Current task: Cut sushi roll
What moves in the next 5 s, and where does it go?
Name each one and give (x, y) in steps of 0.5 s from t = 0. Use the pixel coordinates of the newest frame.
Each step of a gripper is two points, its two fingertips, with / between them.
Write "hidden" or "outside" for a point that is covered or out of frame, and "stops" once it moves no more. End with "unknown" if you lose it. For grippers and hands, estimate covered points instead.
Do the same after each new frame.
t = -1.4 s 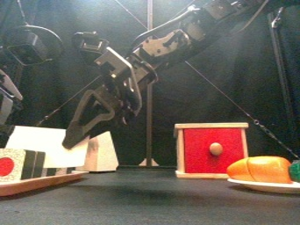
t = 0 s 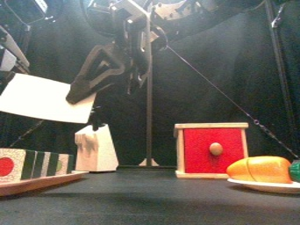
white toy cleaver with black handle: (43, 97) (51, 94) (45, 109) (41, 118) (39, 123) (37, 126) (36, 128) (35, 131) (35, 138) (34, 146) (34, 149)
left gripper: (1, 81)/(6, 77) (11, 82)/(17, 77) (1, 99)/(7, 94) outside outside outside outside outside outside outside outside
right gripper: (69, 102)/(73, 102) (76, 100)/(80, 100) (74, 111)/(77, 111) (67, 119)/(72, 119) (64, 123)/(68, 123) (62, 126)/(66, 126) (60, 129)/(65, 129) (60, 132)/(64, 132) (60, 139)/(64, 138) (59, 146)/(64, 146) (61, 150)/(65, 150)

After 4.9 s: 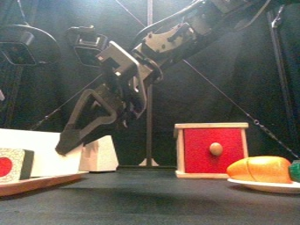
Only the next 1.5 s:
white toy cleaver with black handle: (34, 152) (34, 138) (33, 124) (33, 110)
toy sushi slice with dark green wrap: (12, 164) (9, 164) (5, 164) (1, 164)
right gripper: (59, 153)/(63, 152) (69, 138)/(74, 142) (78, 123)/(84, 131) (88, 109)/(95, 121)

